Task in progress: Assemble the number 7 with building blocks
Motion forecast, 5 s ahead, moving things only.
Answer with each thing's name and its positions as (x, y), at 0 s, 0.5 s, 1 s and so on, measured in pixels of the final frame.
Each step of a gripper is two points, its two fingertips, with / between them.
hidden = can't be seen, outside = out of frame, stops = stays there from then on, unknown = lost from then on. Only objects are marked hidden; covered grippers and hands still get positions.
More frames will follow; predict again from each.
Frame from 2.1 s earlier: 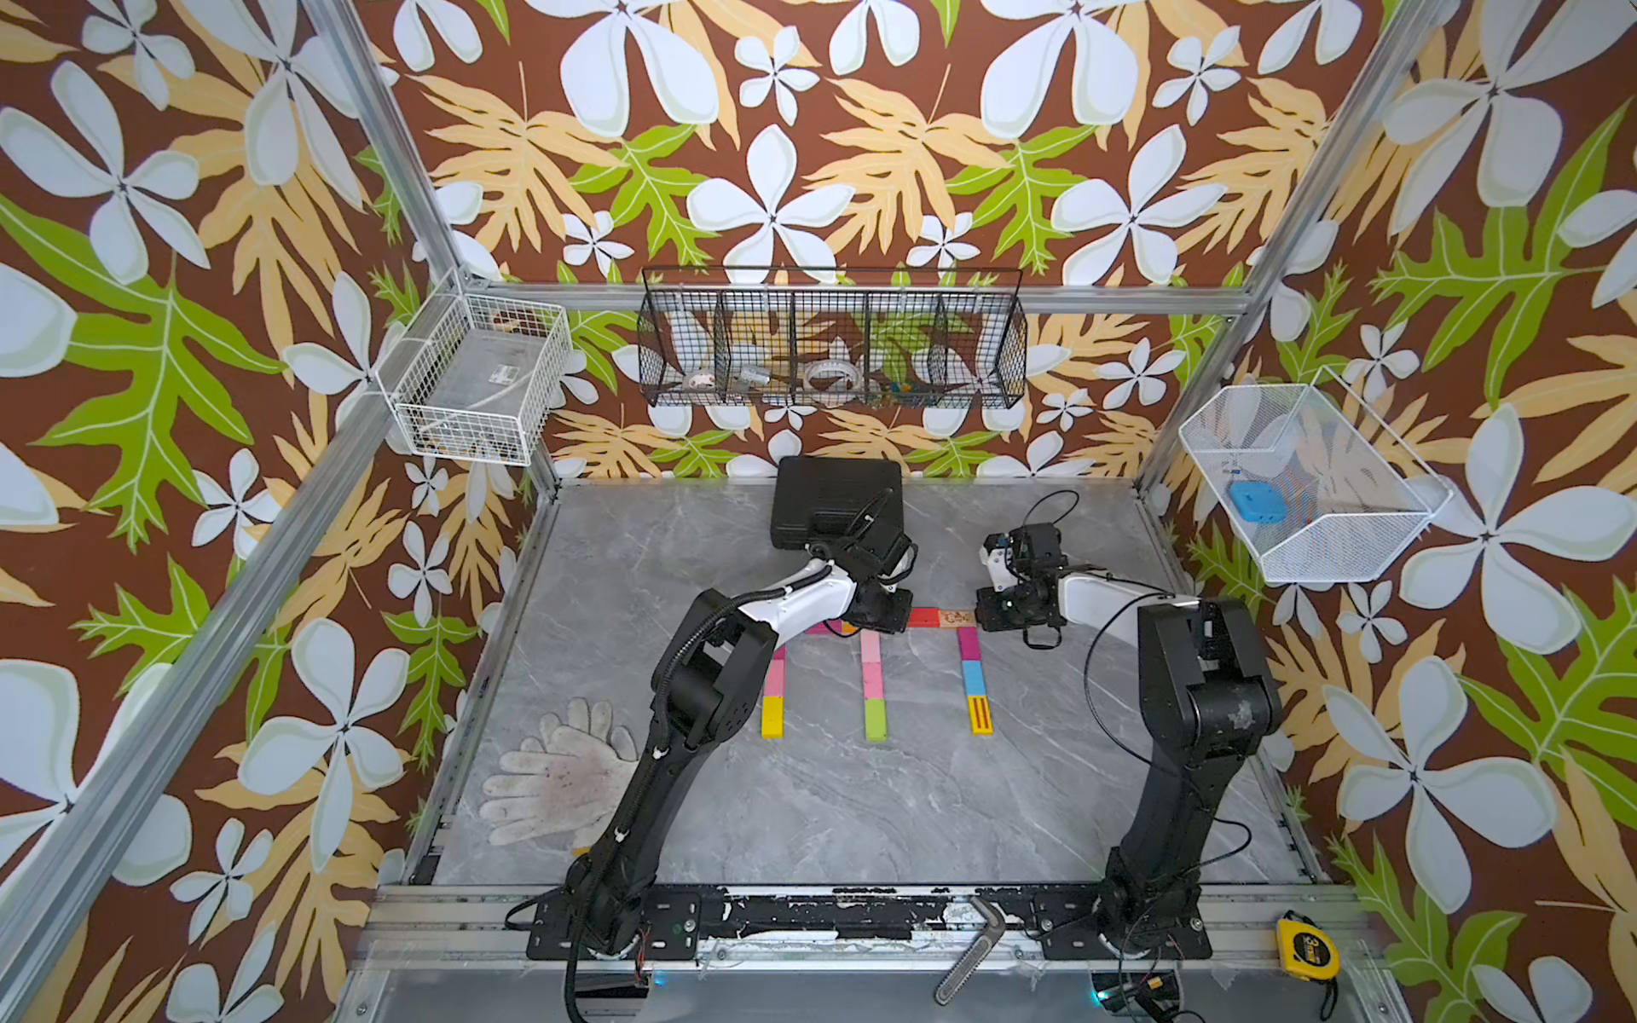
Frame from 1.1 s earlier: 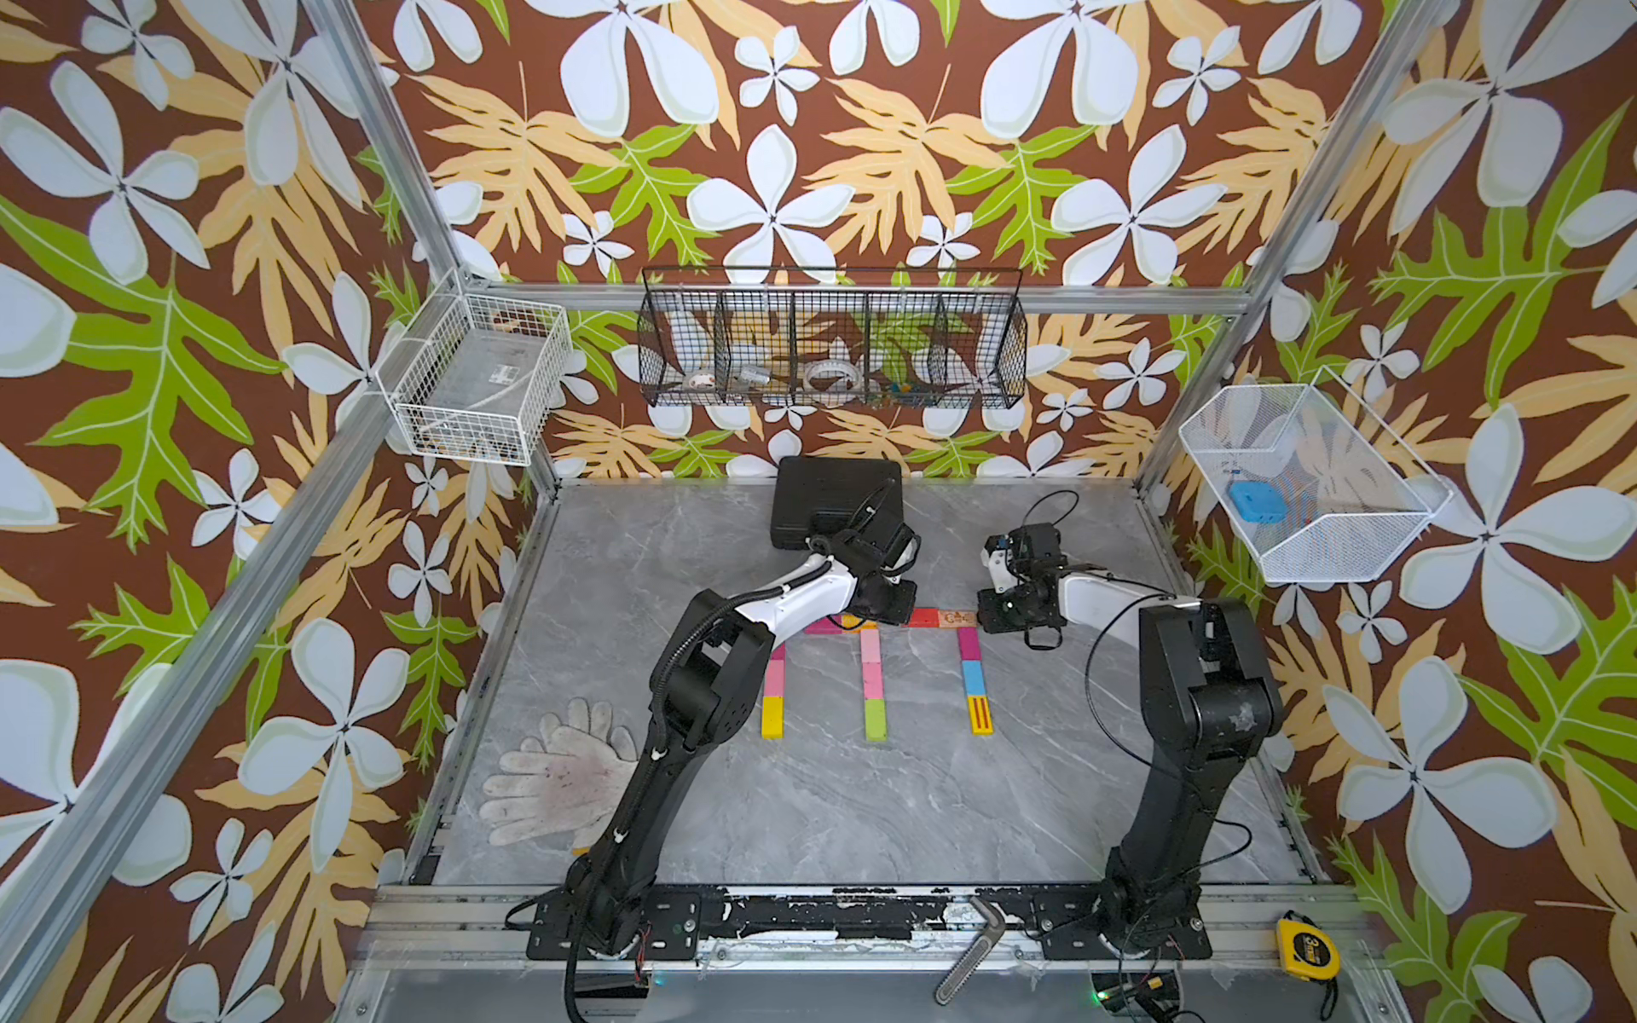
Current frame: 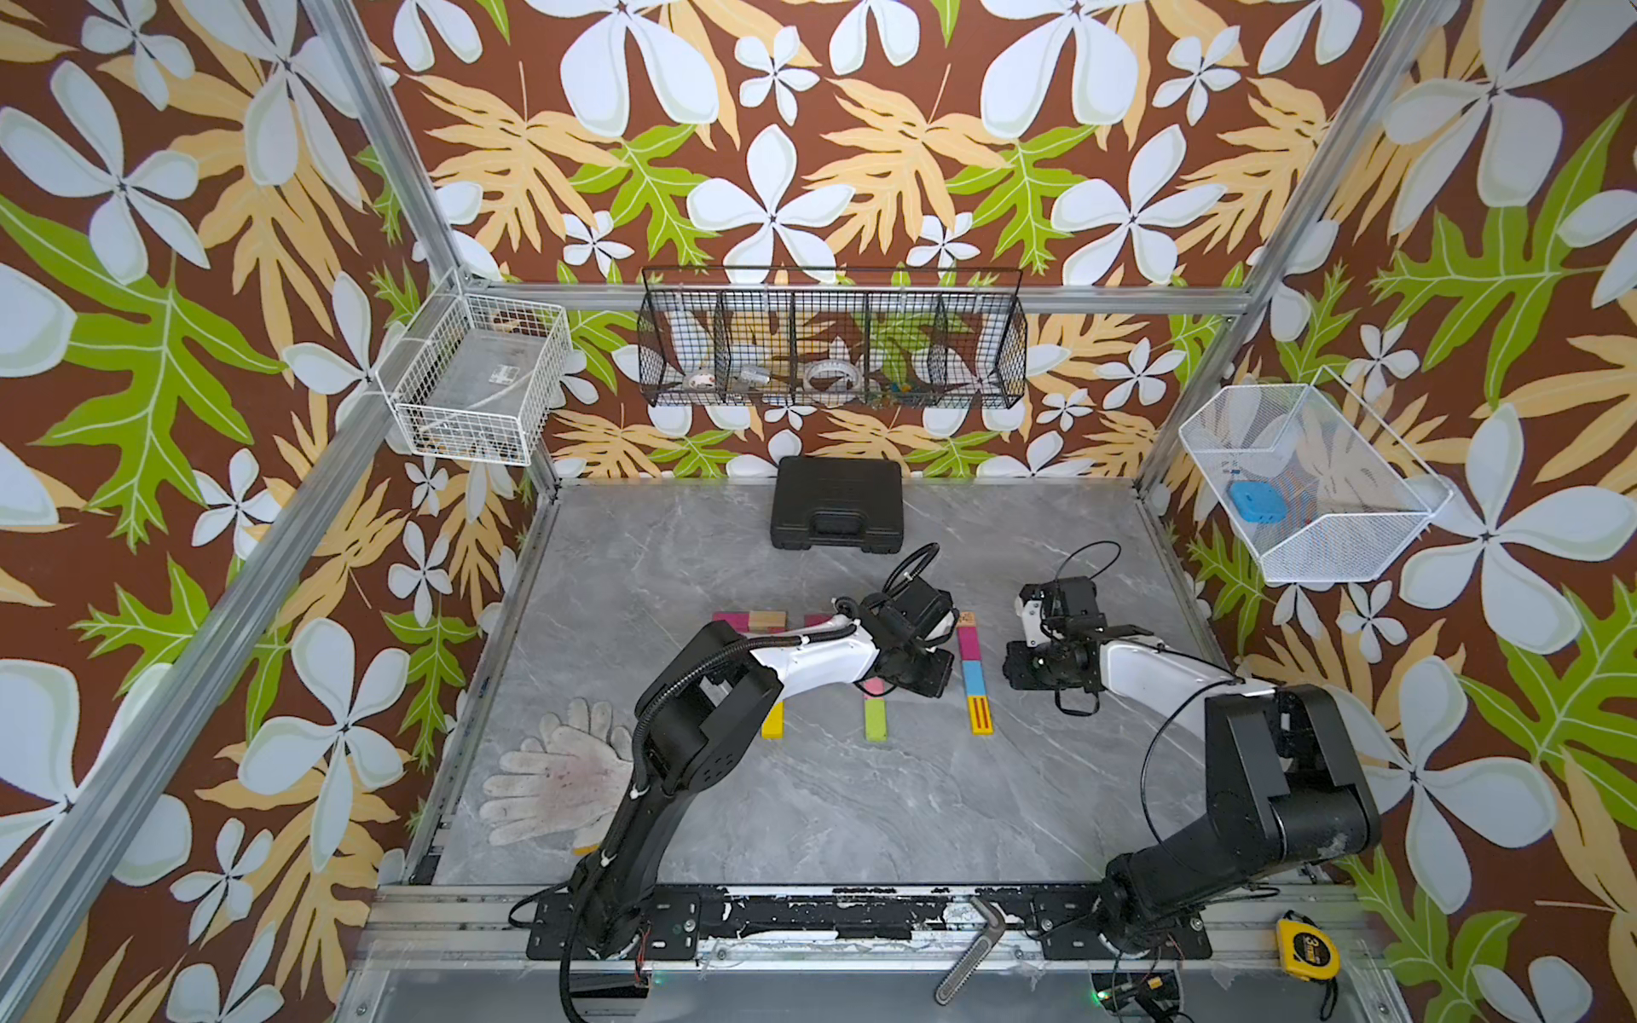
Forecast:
robot's left gripper: (935, 680)/(945, 683) (949, 683)/(959, 686) (954, 680)/(964, 683) (955, 679)/(964, 682) (954, 680)/(963, 683) (955, 680)/(964, 683) (947, 684)/(955, 686) (949, 716)/(958, 719) (958, 714)/(967, 718) (959, 714)/(968, 718) (929, 676)/(938, 679)

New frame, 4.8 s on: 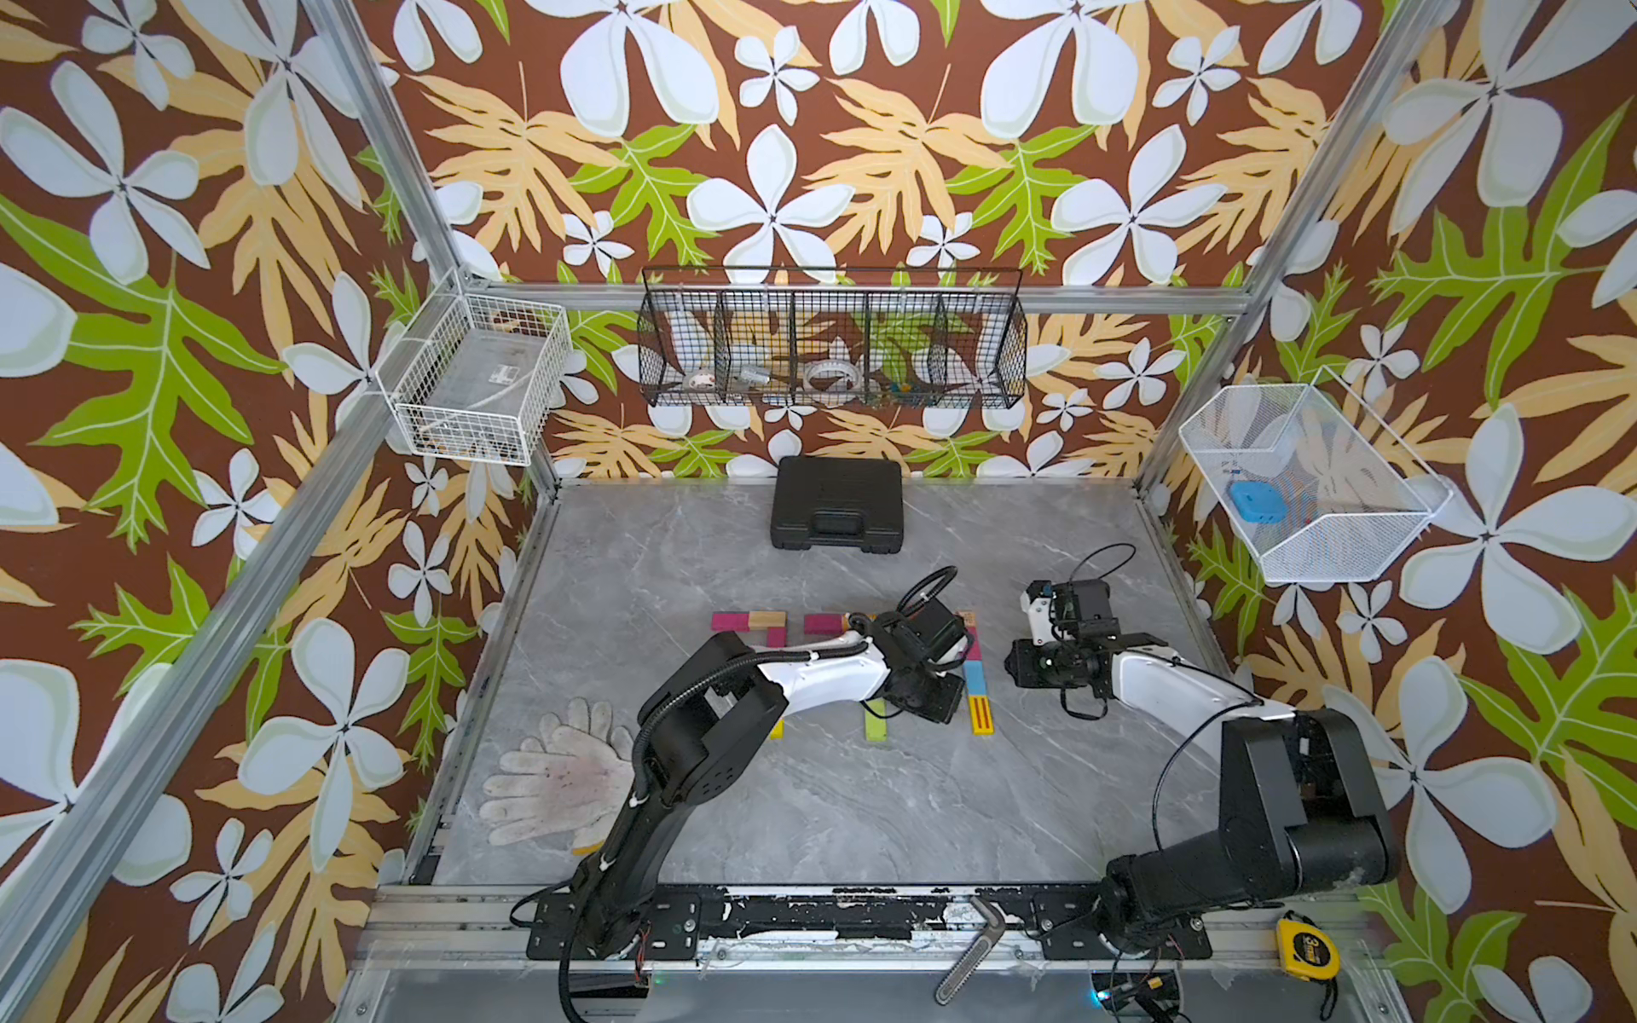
robot's left gripper: (944, 707)/(952, 710) (874, 637)/(880, 638) (819, 605)/(820, 605) (810, 603)/(811, 603) (816, 601)/(818, 601) (819, 603)/(820, 603) (819, 603)/(821, 604) (819, 603)/(821, 603) (748, 577)/(798, 583) (621, 636)/(690, 629) (596, 646)/(663, 632)
robot's right gripper: (1007, 665)/(1024, 665) (946, 623)/(961, 620) (878, 614)/(889, 611) (881, 621)/(890, 618) (885, 639)/(895, 636) (884, 642)/(894, 639) (881, 639)/(891, 636) (882, 632)/(892, 629) (929, 595)/(972, 575) (1018, 621)/(1075, 611) (1045, 626)/(1105, 629)

